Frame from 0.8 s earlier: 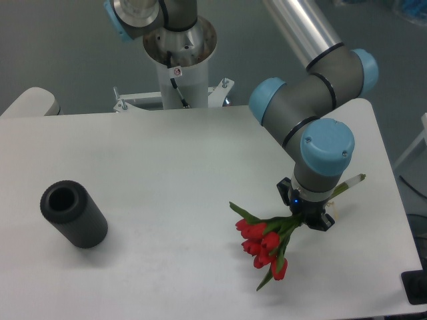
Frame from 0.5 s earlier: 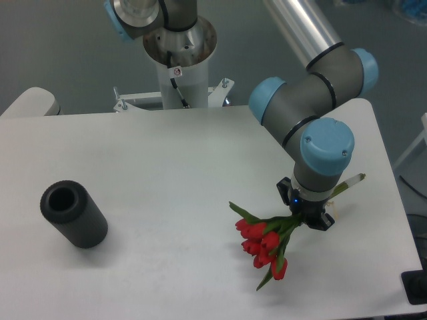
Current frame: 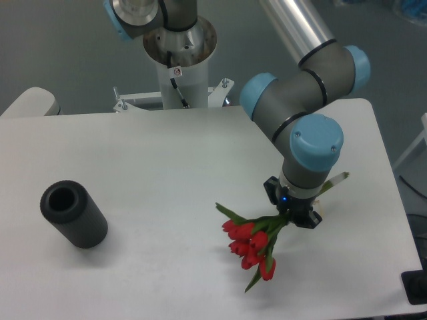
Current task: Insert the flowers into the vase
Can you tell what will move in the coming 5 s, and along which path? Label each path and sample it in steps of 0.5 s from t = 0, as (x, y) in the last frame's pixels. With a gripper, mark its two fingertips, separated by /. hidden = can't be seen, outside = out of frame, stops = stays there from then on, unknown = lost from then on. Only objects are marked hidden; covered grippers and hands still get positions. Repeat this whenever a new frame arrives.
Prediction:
red tulip bouquet: (264, 235) (219, 253) (167, 254) (114, 228) (60, 179) (22, 147) (12, 144) (13, 152) (20, 171) (24, 182) (31, 193)
gripper: (287, 217)/(287, 217) (243, 230)/(243, 230) (190, 241)/(190, 241) (146, 227)/(146, 227) (86, 180)/(86, 180) (29, 163)/(29, 163) (8, 161)/(8, 160) (15, 170)/(14, 168) (28, 186)/(26, 179) (38, 198)/(35, 187) (46, 207)/(39, 179)

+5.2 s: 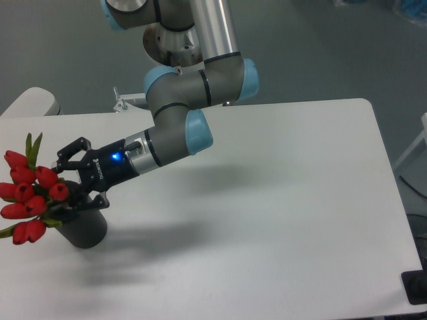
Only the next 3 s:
gripper: (49, 207)/(41, 178) (77, 211)/(62, 170) (125, 213)/(103, 174) (206, 226)/(175, 194) (288, 235)/(250, 211) (326, 228)/(289, 207) (341, 227)/(308, 201)

